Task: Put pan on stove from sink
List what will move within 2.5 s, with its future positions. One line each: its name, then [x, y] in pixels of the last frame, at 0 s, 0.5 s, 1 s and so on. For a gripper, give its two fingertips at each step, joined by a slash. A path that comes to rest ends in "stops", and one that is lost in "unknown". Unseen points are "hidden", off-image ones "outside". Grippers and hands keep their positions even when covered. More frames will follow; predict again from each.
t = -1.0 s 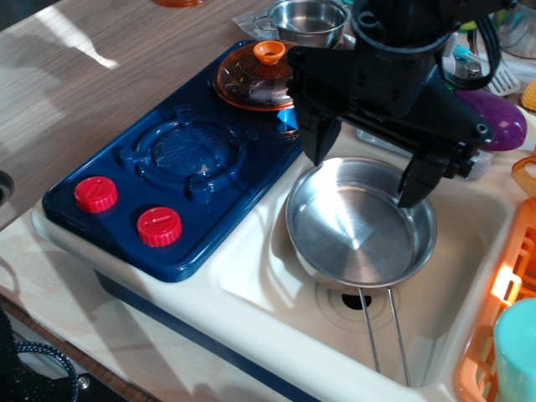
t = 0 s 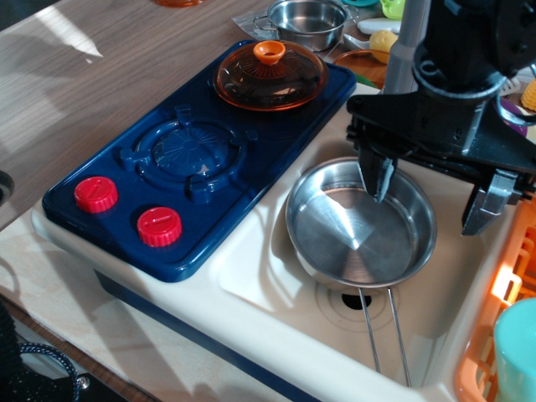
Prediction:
steel pan with wire handle: [362, 228] [362, 228] [362, 228] [361, 220] [359, 183] [314, 153]
black robot gripper: [378, 201]/[467, 234] [386, 235]/[472, 260] [389, 244]/[466, 265] [411, 240]/[439, 251] [417, 204]/[434, 211] [379, 175]/[392, 181]

